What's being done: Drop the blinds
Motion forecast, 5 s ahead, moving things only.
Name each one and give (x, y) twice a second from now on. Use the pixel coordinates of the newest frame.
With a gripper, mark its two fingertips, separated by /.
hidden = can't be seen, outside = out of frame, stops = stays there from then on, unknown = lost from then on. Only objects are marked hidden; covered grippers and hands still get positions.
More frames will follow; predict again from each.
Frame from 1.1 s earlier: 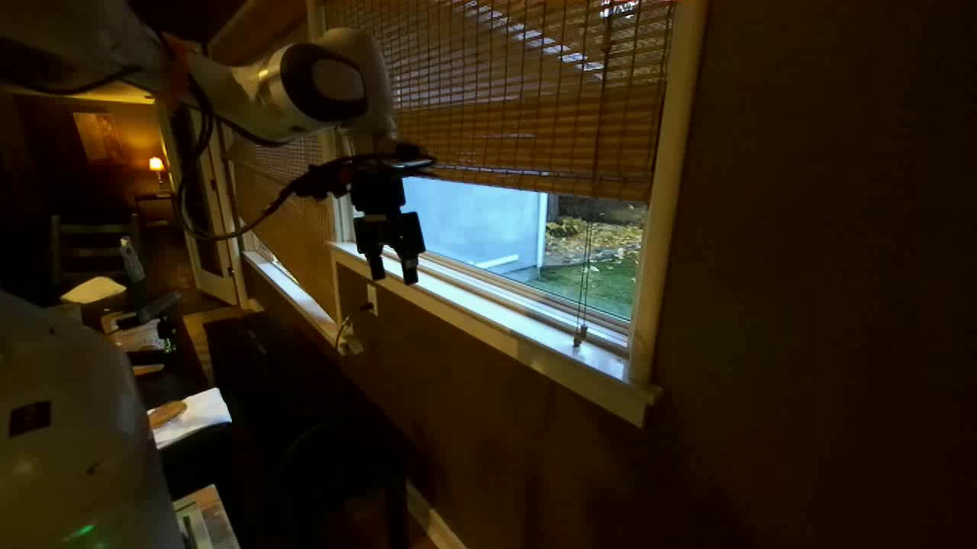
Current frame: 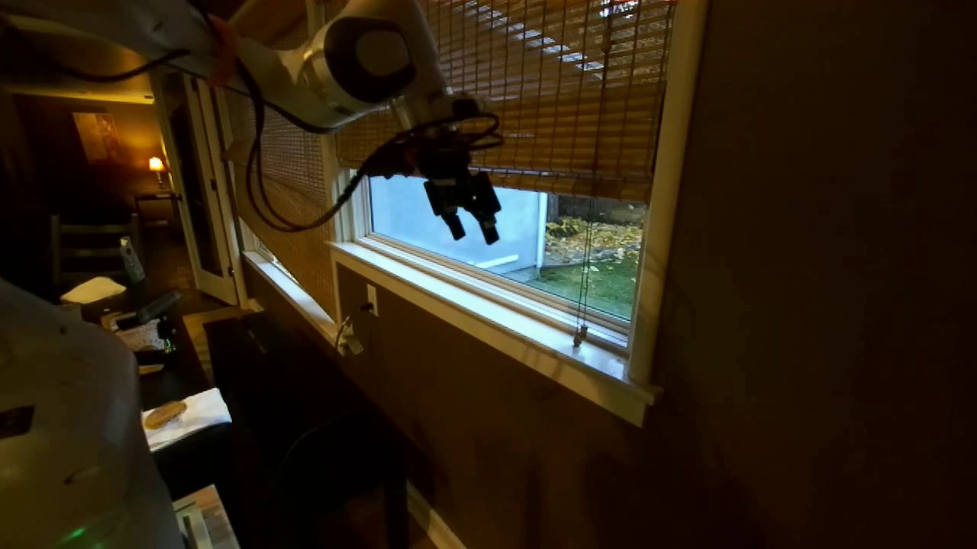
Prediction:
blind pull cord with tassels: (594, 189) (594, 189) (594, 189) (594, 189) (594, 189) (593, 189) (592, 189) (593, 189) (582, 185) (544, 171) (507, 157)
gripper: (493, 240)/(463, 237) (554, 261)/(519, 254) (560, 262)/(525, 254) (581, 277)/(547, 268) (593, 278)/(570, 271) (596, 277)/(585, 274) (590, 282)/(583, 280) (594, 288)/(572, 281) (585, 288)/(578, 286) (578, 287)/(577, 286) (500, 246)/(499, 246)

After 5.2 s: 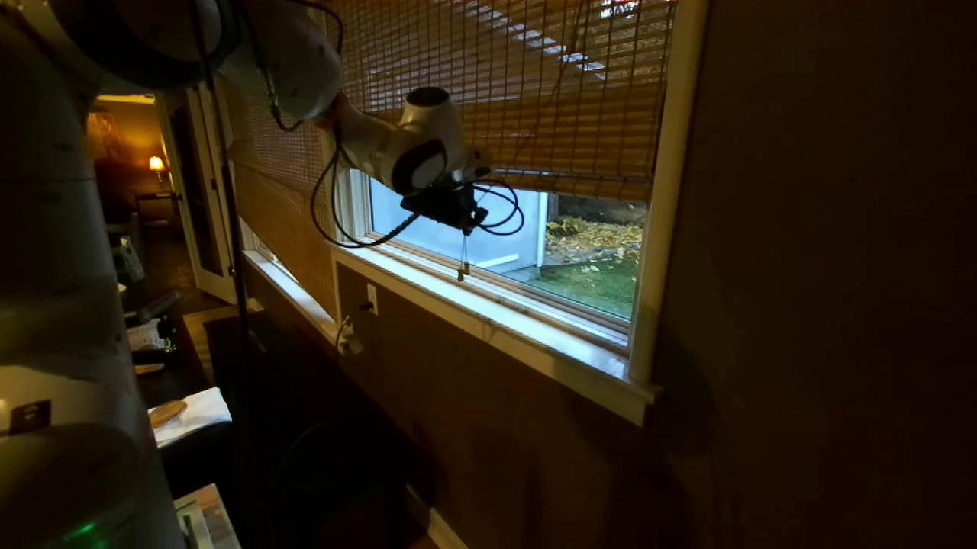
bamboo window blind: (504, 90) (504, 90) (504, 89) (502, 84) (503, 94) (504, 118) (505, 137) (504, 146) (504, 154) stops
blind pull cord with tassels: (492, 151) (471, 145) (454, 141) (456, 141) (439, 120) (440, 97) (453, 84) (475, 85) (496, 85) (540, 94) (598, 68)
gripper: (469, 232)/(468, 232) (432, 225)/(431, 225) (428, 223)/(427, 223) (429, 225)/(428, 225) (408, 190)/(408, 190) (422, 140)/(422, 140) (440, 88)/(439, 88) (469, 50)/(468, 50) (502, 84)/(488, 83) (525, 157)/(492, 155) (517, 194)/(478, 192)

